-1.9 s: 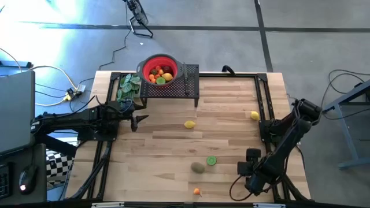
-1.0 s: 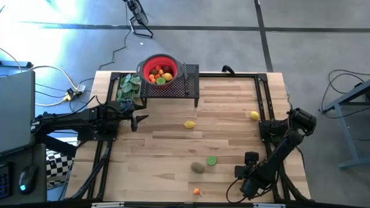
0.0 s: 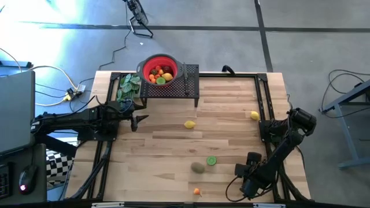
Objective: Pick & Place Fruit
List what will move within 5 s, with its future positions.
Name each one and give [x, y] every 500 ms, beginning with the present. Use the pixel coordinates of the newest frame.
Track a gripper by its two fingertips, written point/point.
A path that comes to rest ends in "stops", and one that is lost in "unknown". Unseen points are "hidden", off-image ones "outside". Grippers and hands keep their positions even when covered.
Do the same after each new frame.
dark red apple: hidden hidden [213, 147] [194, 117] [188, 88] [185, 76] [174, 74] [169, 68] [170, 67] [169, 69] [167, 71]
robot's left gripper: [146, 108]/[148, 115] [146, 108]/[148, 115] [146, 108]/[148, 115] [146, 108]/[148, 115] [146, 105]/[149, 112] [141, 93]/[146, 99] stops
robot's right gripper: [247, 176]/[248, 168] [238, 171]/[241, 163] [215, 154]/[219, 146] [189, 122]/[192, 114] [184, 86]/[189, 79] [181, 79]/[186, 72] [168, 79]/[174, 72] [164, 69]/[169, 62] [166, 70]/[171, 63] [165, 74]/[170, 67] [164, 73]/[169, 66]

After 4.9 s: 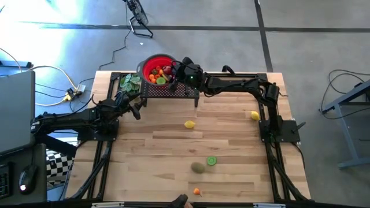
dark red apple: [168, 70] [166, 74] [165, 78] stops
robot's right gripper: [165, 73]/[169, 66] [166, 73]/[173, 63] [185, 79]/[188, 72] [196, 102]/[197, 100] [222, 102]/[222, 102] [238, 107]/[238, 107] [254, 118]/[254, 118] [252, 114]/[252, 114] [256, 114]/[257, 114] [252, 114]/[261, 110] [253, 116]/[261, 112]

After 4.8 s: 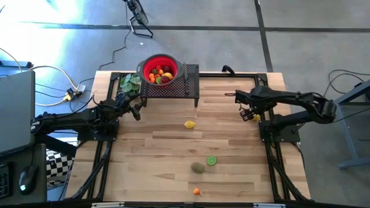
yellow lemon: [256, 116] [255, 116] [255, 116] [254, 116] [254, 116] [251, 117] [243, 119] [227, 115] [211, 108] [201, 102] [198, 94]
robot's right gripper: [254, 116]/[263, 111] [251, 115]/[260, 112] [252, 118]/[260, 113] [251, 118]/[258, 113] [252, 119]/[258, 114] [249, 121]/[254, 117] [238, 121]/[243, 118] [221, 117]/[225, 115] [206, 109]/[207, 108] [198, 103]/[197, 100] [193, 94]/[193, 89]

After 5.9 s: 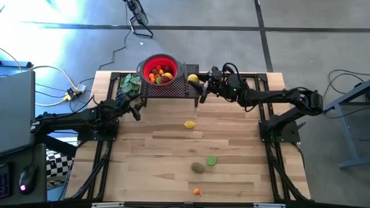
yellow lemon: [193, 79] [176, 78] [167, 76] [169, 75] [170, 75] [171, 73] stops
robot's right gripper: [189, 80]/[192, 75] [174, 82]/[177, 76] [161, 75]/[165, 69] [167, 68]/[172, 62] [167, 72]/[171, 66] [166, 73]/[171, 65] [168, 73]/[172, 66] [169, 74]/[171, 70] stops

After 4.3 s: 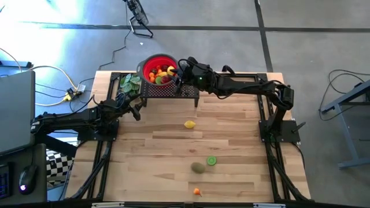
robot's right gripper: [169, 74]/[171, 70] [169, 74]/[171, 71] [167, 80]/[169, 76] [167, 83]/[169, 79] [169, 87]/[171, 83] [181, 92]/[183, 88] [184, 108]/[185, 104] [186, 117]/[187, 112] [187, 129]/[189, 118] stops

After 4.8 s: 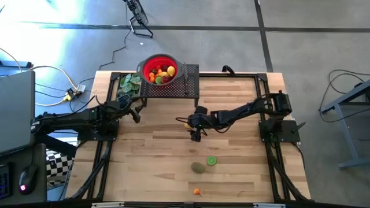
yellow lemon: [190, 124] [190, 125] [190, 125] [188, 123] [184, 115] [181, 95] [182, 89] [175, 81] [165, 69] [163, 63] [165, 68]
robot's right gripper: [187, 130]/[189, 120] [187, 131]/[189, 121] [187, 130]/[188, 123] [187, 131]/[188, 124] [180, 119]/[181, 112] [176, 98]/[180, 89] [178, 91]/[183, 83] [176, 84]/[180, 76] [160, 71]/[166, 63] [158, 63]/[163, 56] [162, 71]/[166, 64]

